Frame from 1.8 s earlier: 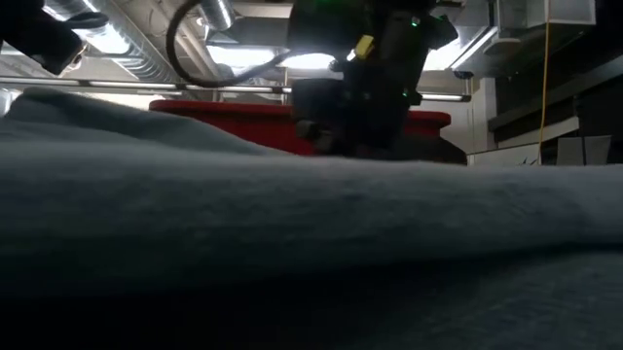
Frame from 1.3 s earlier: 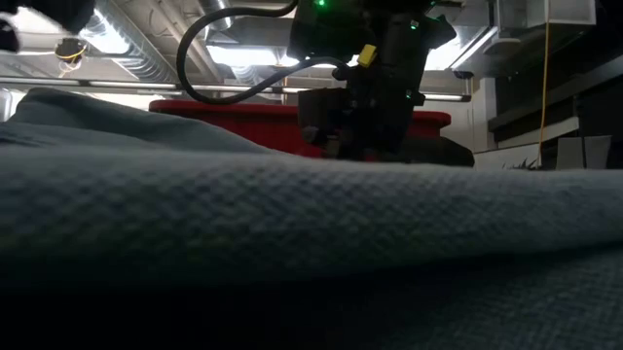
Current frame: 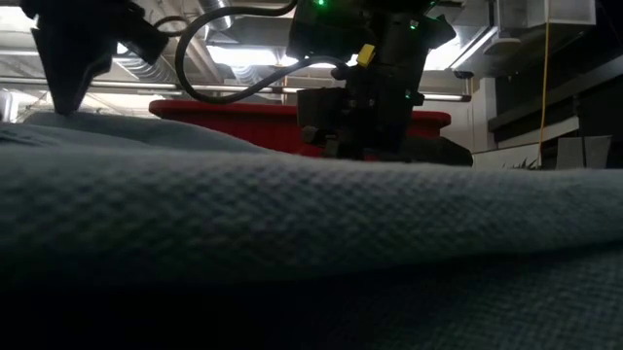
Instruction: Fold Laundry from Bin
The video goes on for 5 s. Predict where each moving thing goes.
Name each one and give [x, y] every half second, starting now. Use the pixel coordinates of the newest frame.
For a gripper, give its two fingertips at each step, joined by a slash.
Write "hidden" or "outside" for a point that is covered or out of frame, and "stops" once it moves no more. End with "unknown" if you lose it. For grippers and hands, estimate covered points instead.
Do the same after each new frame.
left gripper: [62, 115]/[70, 114] [59, 116]/[67, 115] [55, 116]/[64, 116] [82, 116]/[90, 116] [98, 115]/[105, 115] [97, 115]/[104, 115] [96, 115]/[103, 115] [91, 117]/[98, 117] [84, 120]/[91, 119] [78, 122]/[85, 122] [52, 117]/[60, 116]
right gripper: [334, 190]/[349, 191] [333, 190]/[349, 191] [332, 190]/[348, 191] [330, 186]/[346, 187] [325, 166]/[339, 168] outside [179, 110]/[193, 112] [174, 124]/[186, 126] [165, 147]/[176, 150] [156, 170]/[165, 174] [150, 162]/[159, 166]

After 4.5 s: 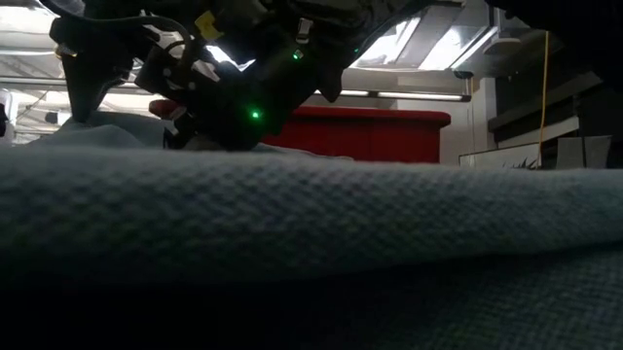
left gripper: [78, 122]/[85, 122] [52, 117]/[60, 116] [25, 111]/[34, 111] [6, 126]/[13, 123] [0, 154]/[4, 146] outside outside outside outside outside outside
right gripper: [156, 170]/[165, 174] [150, 162]/[159, 166] [144, 154]/[153, 158] [139, 147]/[147, 150] [137, 143]/[144, 147] [137, 143]/[144, 147] [175, 150]/[184, 154] [212, 157]/[224, 161] [234, 160]/[247, 162] [232, 142]/[248, 144] [277, 150]/[295, 152]

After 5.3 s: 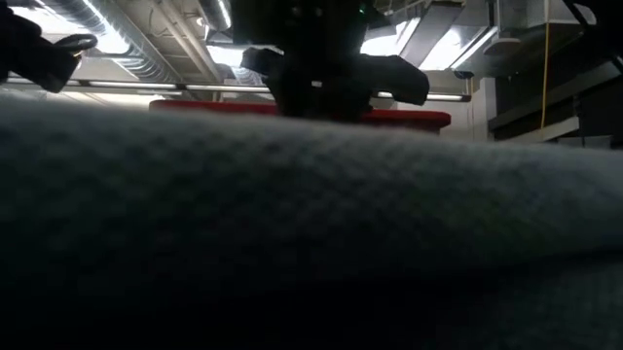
left gripper: outside outside outside [29, 160]/[47, 157] [68, 165]/[84, 161] [73, 139]/[88, 137] [101, 111]/[115, 111] [107, 127]/[121, 126] [113, 149]/[127, 146] [87, 148]/[100, 146] [50, 133]/[62, 131]
right gripper: [304, 156]/[323, 157] [311, 186]/[330, 187] [325, 196]/[343, 197] [325, 196]/[343, 197] [325, 196]/[343, 197] [325, 175]/[343, 176] [332, 137]/[346, 138] [319, 162]/[335, 163] [315, 178]/[332, 179] stops

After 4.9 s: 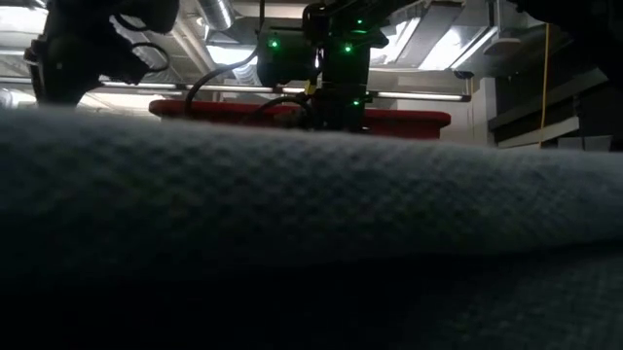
light blue denim garment: [298, 219] [298, 219] [298, 219] [298, 219] [298, 219] [298, 219] [298, 219] [295, 214] [290, 207] [301, 208] [311, 209]
left gripper: [51, 134]/[62, 132] [50, 130]/[61, 128] [12, 156]/[31, 153] [29, 153]/[51, 149] [33, 164]/[60, 159] [44, 173]/[65, 168] [44, 167]/[54, 165] [53, 93]/[63, 92] [91, 29]/[104, 27] [241, 17]/[252, 16] [392, 5]/[400, 5]
right gripper: [316, 183]/[333, 184] [318, 183]/[335, 184] [318, 183]/[335, 184] [318, 183]/[335, 184] [318, 183]/[335, 184] [318, 183]/[335, 184] [318, 180]/[337, 181] [334, 145]/[353, 147] [375, 69]/[394, 73] outside outside

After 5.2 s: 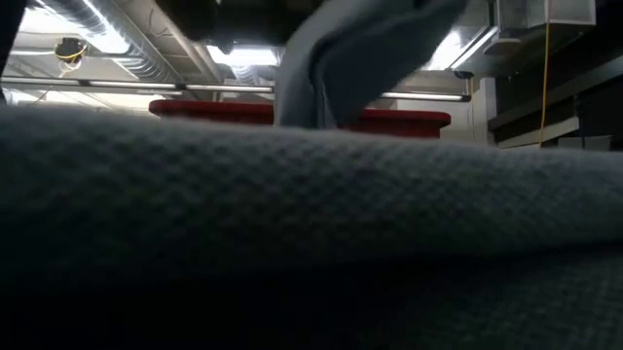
light blue denim garment: [315, 209] [320, 212] [322, 215] [323, 218] stops
left gripper: [453, 0]/[459, 0] [497, 31]/[501, 38] [536, 69]/[539, 76] [531, 86]/[531, 98] [497, 89]/[491, 110] [490, 85]/[485, 104] [470, 129]/[463, 143] [457, 157]/[450, 167] [451, 157]/[443, 164] [432, 144]/[421, 146] [398, 140]/[387, 139]
right gripper: outside outside outside outside outside [599, 151]/[618, 152] [578, 168]/[600, 170] [580, 178]/[603, 180] [591, 174]/[613, 176] [567, 155]/[589, 154] [529, 136]/[547, 134]

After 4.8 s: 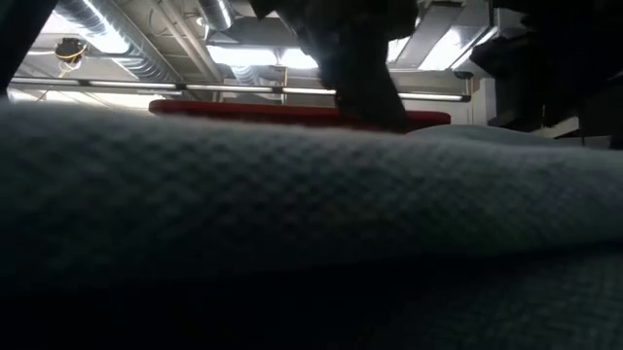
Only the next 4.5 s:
left gripper: [403, 139]/[391, 138] [391, 141]/[380, 140] [386, 143]/[375, 141] [382, 145]/[370, 143] [386, 140]/[376, 139] [381, 139]/[362, 137] [390, 115]/[373, 116] [396, 127]/[377, 128] [384, 164]/[364, 163] [379, 158]/[359, 157]
right gripper: [528, 132]/[547, 127] [531, 143]/[547, 143] [521, 146]/[536, 146] [510, 149]/[525, 150] [509, 146]/[524, 147] [526, 159]/[553, 161] [491, 130]/[515, 136] [503, 136]/[526, 140] [541, 169]/[565, 171] [552, 164]/[577, 166]

